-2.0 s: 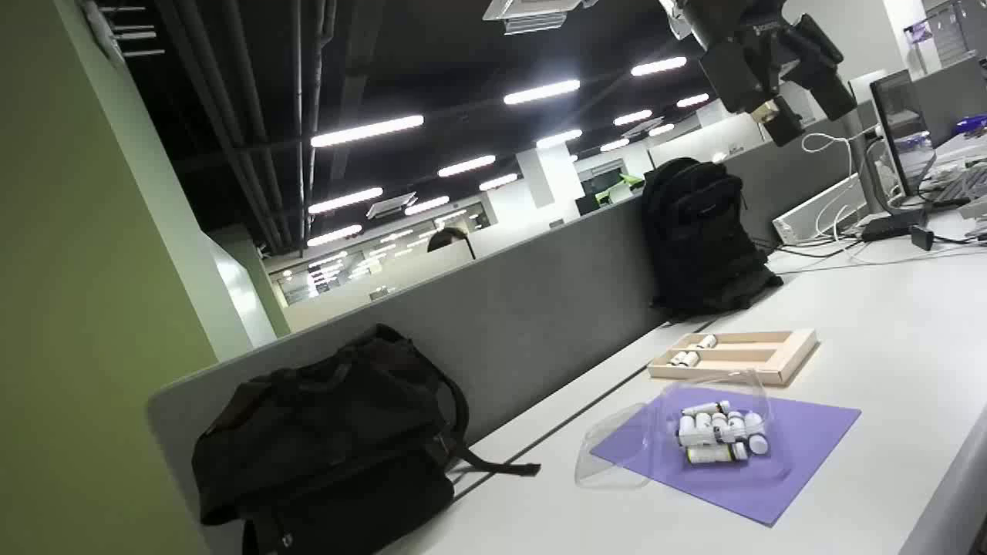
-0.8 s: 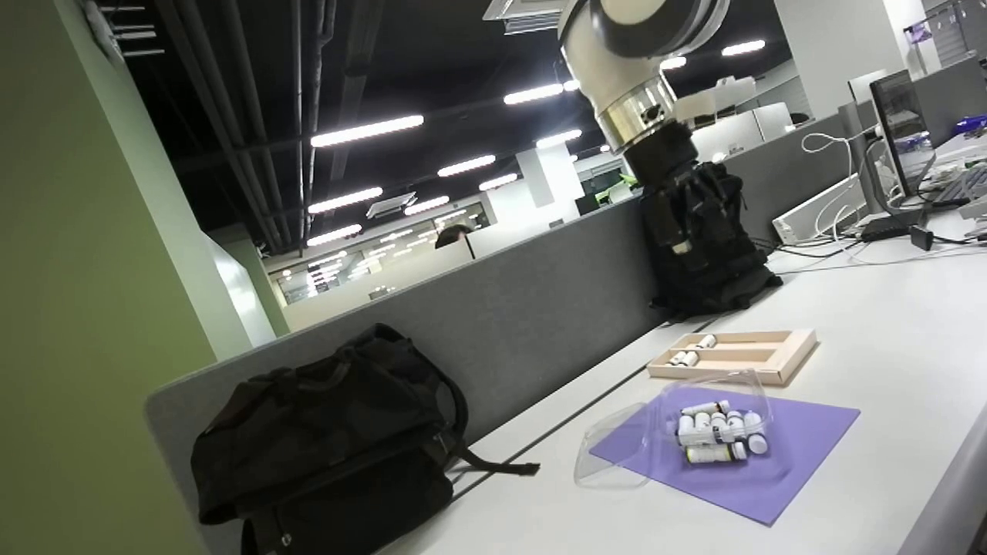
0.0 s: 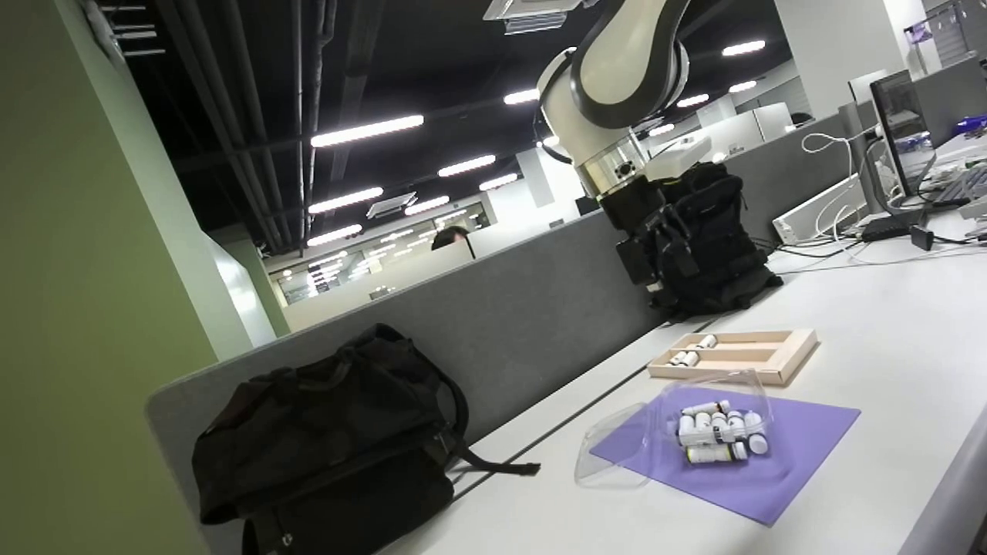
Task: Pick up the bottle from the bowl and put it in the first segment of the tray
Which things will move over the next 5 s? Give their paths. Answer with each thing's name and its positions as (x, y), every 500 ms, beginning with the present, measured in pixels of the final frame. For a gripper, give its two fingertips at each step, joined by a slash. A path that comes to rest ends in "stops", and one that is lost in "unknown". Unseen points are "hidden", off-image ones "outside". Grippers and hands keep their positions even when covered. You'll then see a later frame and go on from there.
gripper: (688, 275)/(669, 302) (683, 306)/(667, 335) (700, 375)/(687, 409) (704, 395)/(692, 431) (696, 394)/(677, 425) (712, 387)/(694, 419) (728, 402)/(712, 437) (734, 411)/(723, 436) (718, 392)/(713, 399) (731, 370)/(715, 386) (753, 376)/(708, 402)

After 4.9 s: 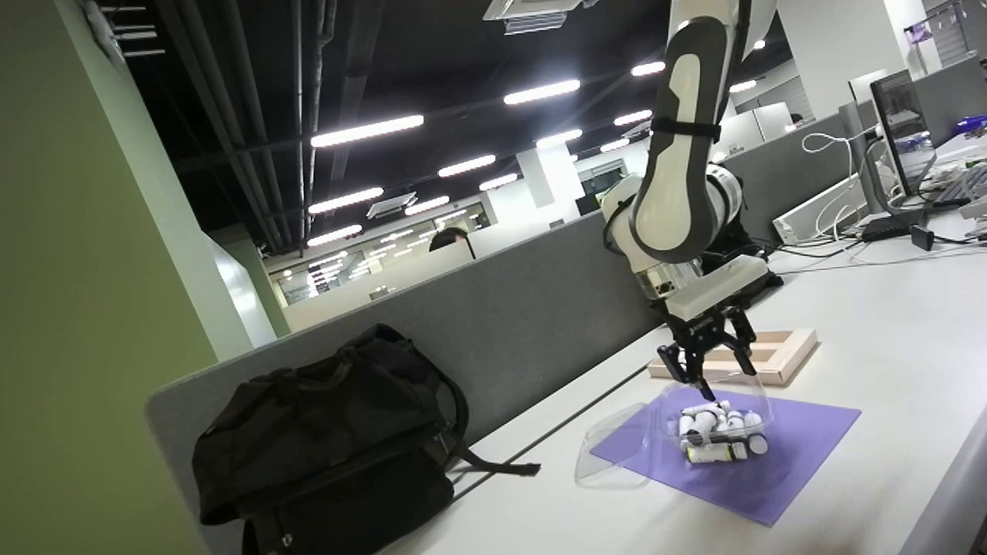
small white bottle with dark cap: (700, 429) (700, 429) (700, 429) (702, 428) (703, 426) (710, 406) (722, 374) (733, 341) (725, 331) (712, 327) (694, 327)
gripper: (747, 373)/(710, 398) (756, 378)/(706, 404) (748, 391)/(692, 408) (742, 418)/(695, 425) (725, 417)/(686, 419) (730, 426)/(701, 428) (747, 404)/(728, 413) (741, 342)/(730, 356) (734, 327)/(725, 340) (711, 327)/(706, 339) (673, 323)/(675, 332)

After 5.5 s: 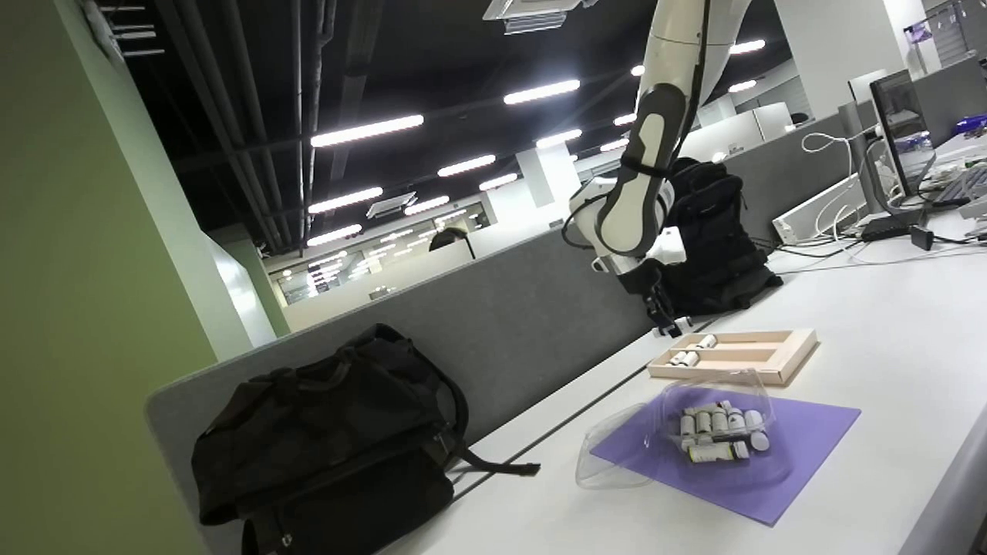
small white bottle with dark cap: (674, 327) (687, 316) (691, 312) (696, 321) (706, 336) (709, 347) (706, 353) stops
gripper: (674, 327)/(676, 336) (685, 316)/(694, 322) (690, 311)/(701, 314) (694, 318)/(706, 320) (704, 335)/(718, 336) (708, 348)/(722, 349) (702, 354)/(715, 356) (701, 359)/(717, 362) (688, 353)/(712, 356) (710, 346)/(718, 347) (729, 351)/(733, 352)

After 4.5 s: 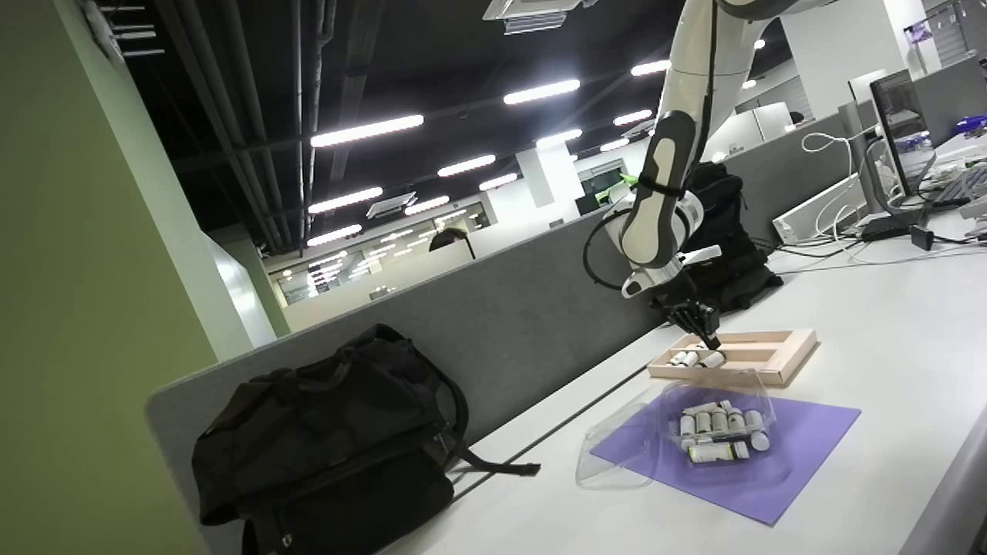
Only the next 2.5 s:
small white bottle with dark cap: (711, 359) (711, 359) (705, 358) (697, 358) (688, 359) (686, 359)
gripper: (711, 346)/(718, 346) (730, 352)/(734, 353) (724, 360)/(728, 361) (706, 357)/(709, 358) (692, 350)/(694, 352) (687, 348)/(689, 350)

